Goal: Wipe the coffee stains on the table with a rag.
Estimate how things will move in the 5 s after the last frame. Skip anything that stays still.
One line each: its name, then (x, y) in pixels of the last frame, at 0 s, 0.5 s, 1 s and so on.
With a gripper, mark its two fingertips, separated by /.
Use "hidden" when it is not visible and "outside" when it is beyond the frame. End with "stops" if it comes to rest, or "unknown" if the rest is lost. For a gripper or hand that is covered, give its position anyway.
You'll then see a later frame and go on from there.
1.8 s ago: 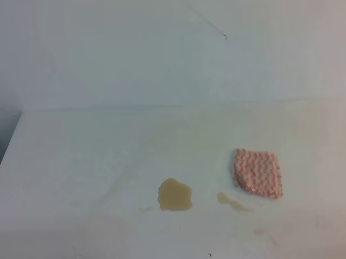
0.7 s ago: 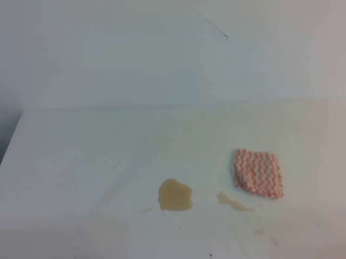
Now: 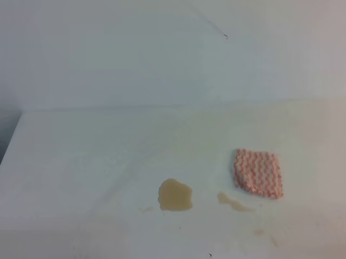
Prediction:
pink and white zigzag rag: (258, 173) (258, 173) (258, 173) (258, 173) (258, 173) (258, 173) (258, 173) (259, 174) (258, 179) (246, 197) (209, 196)
robot's right gripper: outside outside outside outside outside outside (253, 141)/(283, 137) (230, 162)/(257, 158) (244, 179)/(254, 176) (233, 195)/(235, 195) (202, 193)/(203, 193)

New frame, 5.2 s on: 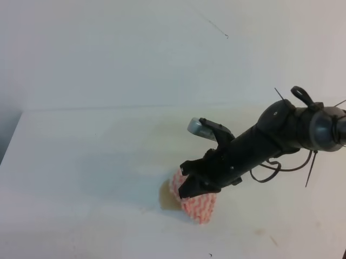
pink and white zigzag rag: (194, 196) (184, 197) (174, 197) (181, 183) (210, 170) (247, 168) (276, 192) (263, 194) stops
robot's right gripper: (191, 194)/(192, 194) (172, 195)/(173, 195) (163, 196)/(164, 196) (166, 180)/(168, 180) (200, 160)/(201, 160) (248, 150)/(249, 150) (272, 172)/(283, 170) (280, 139)/(303, 133) outside outside outside

